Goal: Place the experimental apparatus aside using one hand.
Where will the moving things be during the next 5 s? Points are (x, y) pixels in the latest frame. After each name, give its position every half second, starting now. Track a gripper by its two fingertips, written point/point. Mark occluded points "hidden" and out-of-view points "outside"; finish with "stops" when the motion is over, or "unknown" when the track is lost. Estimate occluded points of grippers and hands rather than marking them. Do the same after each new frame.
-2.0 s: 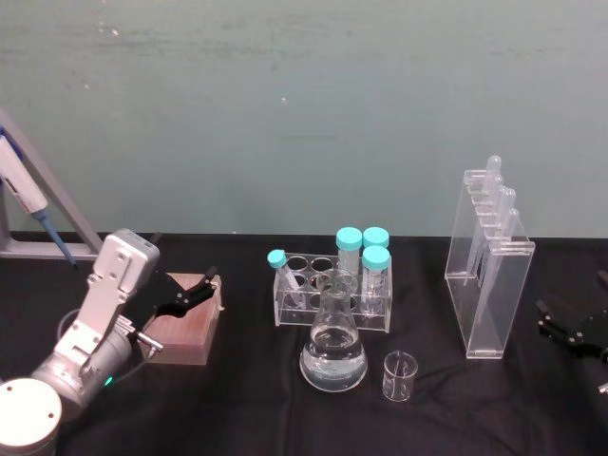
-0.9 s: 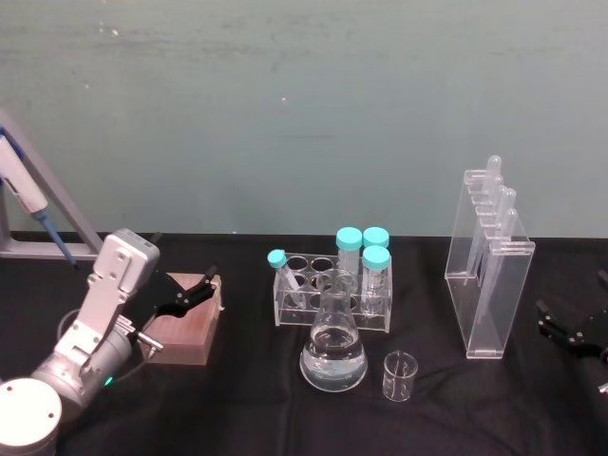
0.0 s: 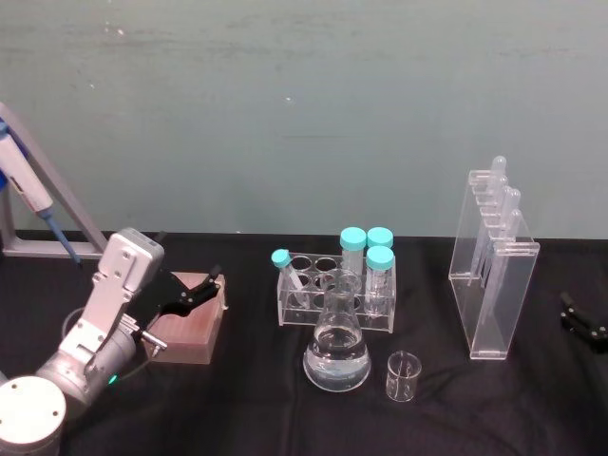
robot's right gripper: (567, 297)/outside (563, 290)/outside (510, 280)/(575, 251) (501, 266)/(569, 241) (494, 253)/(562, 235) (485, 244)/(552, 229) (480, 241)/(547, 229) (479, 241)/(545, 230) (479, 237)/(544, 228) (475, 236)/(540, 228) (473, 234)/(537, 226)

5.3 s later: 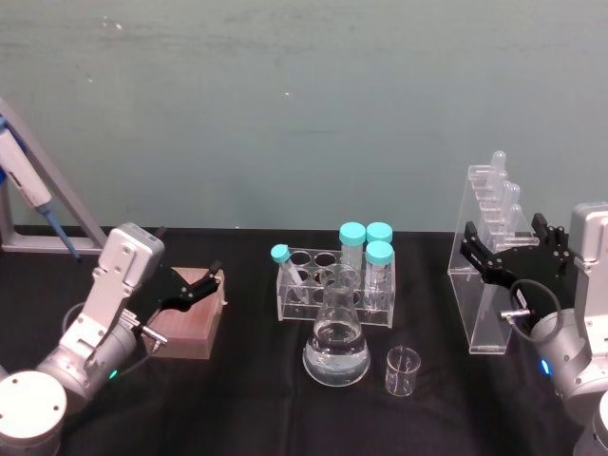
clear acrylic rack with droppers: (492, 257) (492, 257) (492, 257) (492, 257) (491, 257) (490, 256) (487, 255) (486, 255) (486, 255) (482, 254) (478, 254)
robot's right gripper: (472, 232)/(536, 223) (471, 230)/(534, 221) (470, 229)/(533, 221) (468, 229)/(531, 221) (467, 229)/(530, 220) (464, 228)/(526, 219) (464, 229)/(526, 219) (464, 229)/(527, 219) (464, 228)/(527, 219) (467, 228)/(524, 219) (476, 226)/(514, 220)

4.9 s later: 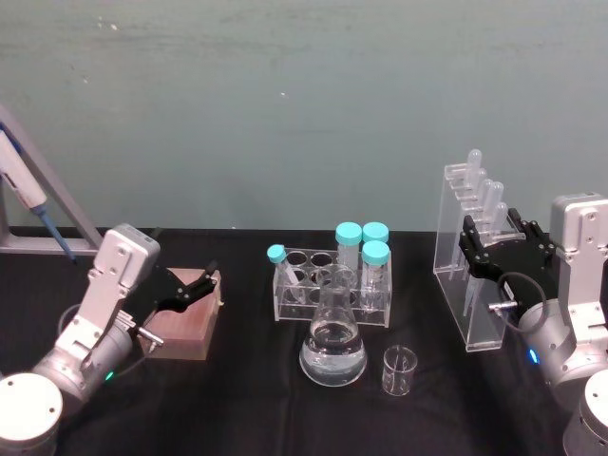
clear acrylic rack with droppers: (478, 254) (478, 254) (479, 254) (485, 249) (493, 243) (511, 237) (538, 234) (565, 236) (590, 240) (606, 242) (606, 240)
robot's right gripper: (475, 226)/(514, 219) (476, 226)/(514, 220) (473, 223)/(511, 216) (473, 215)/(512, 206) (486, 210)/(525, 202) (505, 204)/(545, 197) (536, 201)/(577, 195) (567, 202)/outside (596, 205)/outside outside outside

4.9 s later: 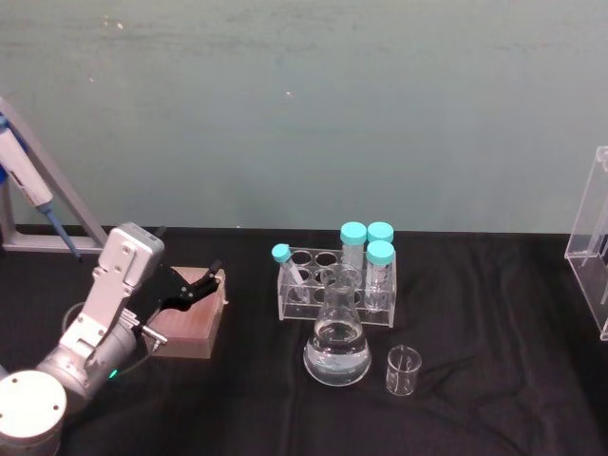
clear acrylic rack with droppers: (606, 239) (606, 242) (606, 243) (606, 248) (606, 253) stops

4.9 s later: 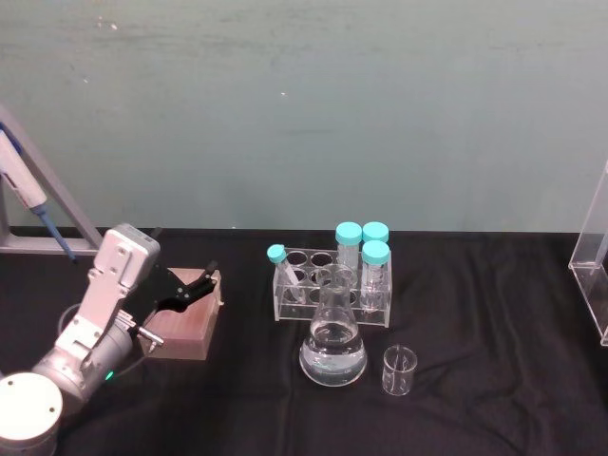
robot's right gripper: outside outside outside outside outside (606, 164)/outside (553, 165)/outside (509, 191)/(568, 161) (482, 228)/(534, 195) (469, 269)/(515, 232) (450, 304)/(491, 263)

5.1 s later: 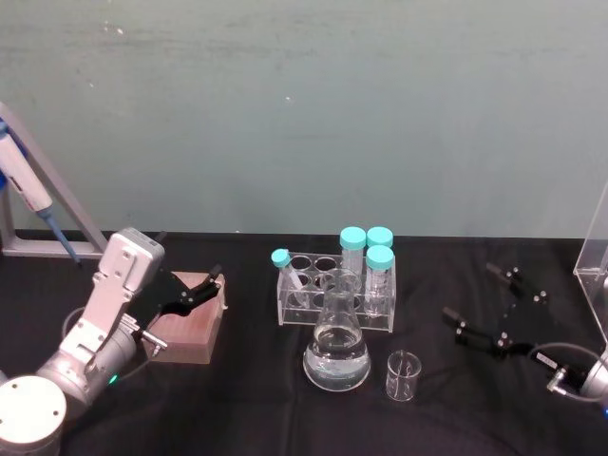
robot's right gripper: (447, 310)/(486, 269) (429, 333)/(464, 289) (412, 350)/(444, 305) (397, 359)/(426, 312) (388, 365)/(416, 318) (384, 371)/(411, 324) (383, 377)/(409, 330) (384, 382)/(410, 335) stops

